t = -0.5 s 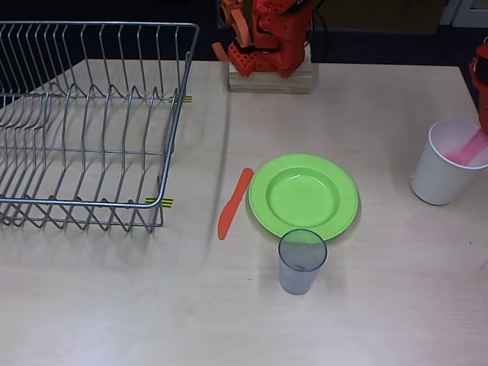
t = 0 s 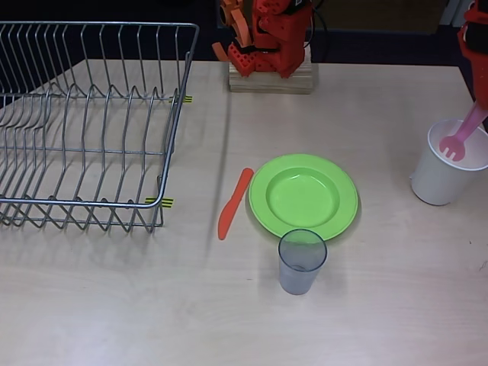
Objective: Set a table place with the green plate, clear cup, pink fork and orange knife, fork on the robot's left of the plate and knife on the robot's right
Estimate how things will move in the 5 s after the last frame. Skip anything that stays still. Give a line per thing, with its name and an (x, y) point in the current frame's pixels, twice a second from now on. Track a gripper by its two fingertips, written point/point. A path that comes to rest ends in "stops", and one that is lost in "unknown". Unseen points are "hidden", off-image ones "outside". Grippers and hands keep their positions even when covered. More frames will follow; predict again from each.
pink fork: (466, 130) (463, 157) (460, 184) (442, 194) (420, 199) (399, 203) (387, 208) (377, 212) stops
green plate: (303, 197) (303, 197) (303, 197) (303, 197) (303, 197) (303, 197) (299, 199) (294, 200) (289, 201) stops
gripper: outside outside outside (415, 188)/(415, 188) (417, 187)/(417, 187) (396, 170)/(396, 170) (381, 171)/(381, 171) (379, 179)/(373, 181) (381, 180)/(357, 187) (392, 150)/(391, 150) (321, 176)/(321, 176)

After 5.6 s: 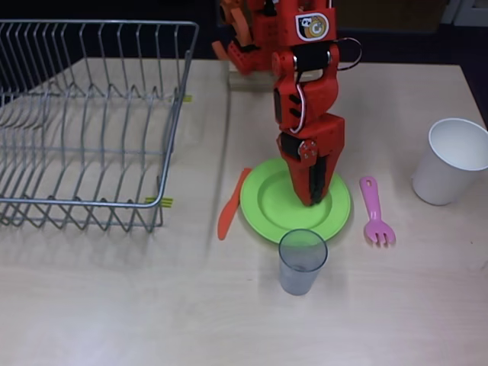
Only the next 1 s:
green plate: (295, 201) (302, 199) (307, 198)
gripper: (319, 202)/(319, 202) (329, 200)/(329, 200) (336, 200)/(336, 200)

